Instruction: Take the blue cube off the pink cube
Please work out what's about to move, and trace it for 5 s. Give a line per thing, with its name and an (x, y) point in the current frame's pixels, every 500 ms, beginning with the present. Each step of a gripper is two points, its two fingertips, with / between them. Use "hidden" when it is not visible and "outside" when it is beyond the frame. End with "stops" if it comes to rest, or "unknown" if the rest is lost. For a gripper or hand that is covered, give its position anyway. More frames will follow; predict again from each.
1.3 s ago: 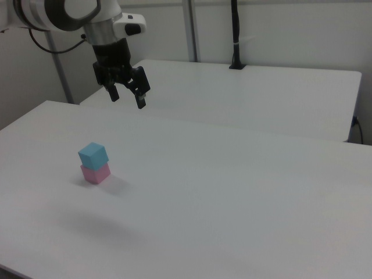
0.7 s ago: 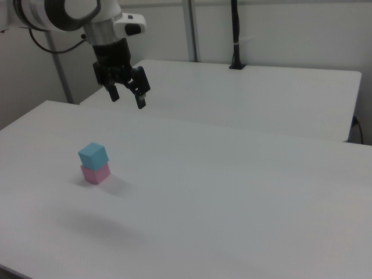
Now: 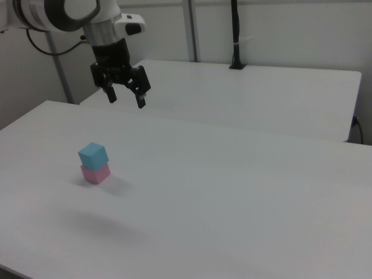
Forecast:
blue cube: (94, 156) (94, 156) (94, 156) (94, 156) (94, 156) (94, 153) (108, 154) (136, 164) (158, 172) (157, 175) (157, 177)
black robot gripper: (113, 101)/(142, 106) (97, 115)/(122, 122) (81, 128)/(103, 136) (82, 137)/(101, 144) (82, 145)/(99, 151) (84, 145)/(98, 150) (98, 146)/(111, 152) (126, 156)/(141, 162) (148, 163)/(165, 169) (144, 162)/(168, 167) (134, 151)/(161, 156)

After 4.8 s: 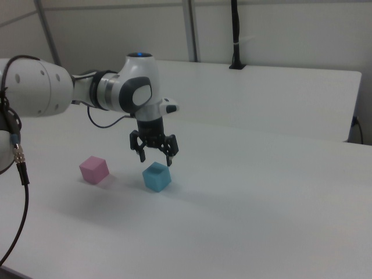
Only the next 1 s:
black robot gripper: (142, 161)/(169, 166) (122, 138)/(149, 143) (101, 115)/(129, 121)

